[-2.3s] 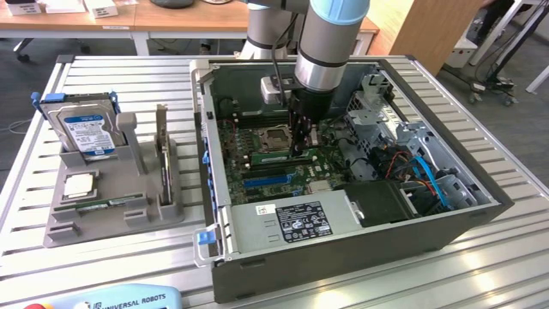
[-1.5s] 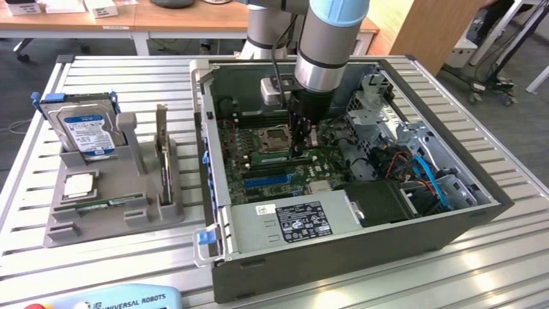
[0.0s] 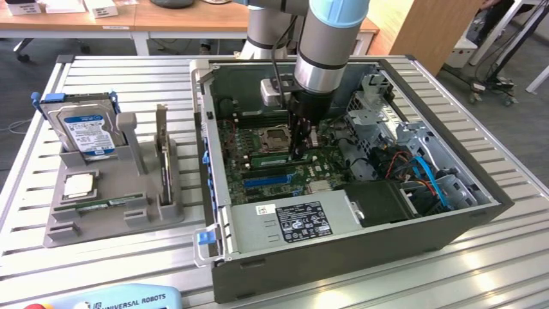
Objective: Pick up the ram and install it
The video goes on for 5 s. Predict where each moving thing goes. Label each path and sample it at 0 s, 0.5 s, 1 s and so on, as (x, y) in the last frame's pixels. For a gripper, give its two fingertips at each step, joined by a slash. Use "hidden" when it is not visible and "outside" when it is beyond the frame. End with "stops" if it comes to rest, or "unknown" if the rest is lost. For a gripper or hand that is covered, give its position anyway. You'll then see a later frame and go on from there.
gripper: (294, 153)/(296, 158) (294, 153)/(296, 158) (294, 152)/(296, 157) (295, 147)/(297, 153) (296, 143)/(298, 149) (297, 139)/(300, 144) (298, 136)/(301, 142) stops

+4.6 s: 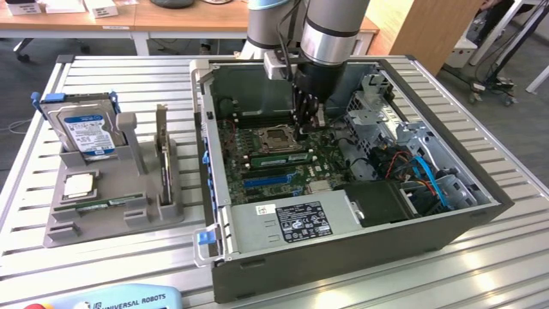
gripper: (299, 137)/(300, 140) (299, 139)/(299, 139) (299, 139)/(299, 139) (299, 139)/(299, 139) (301, 138)/(301, 138) (304, 138)/(304, 138) (307, 138)/(307, 138) (312, 137)/(312, 137) stops

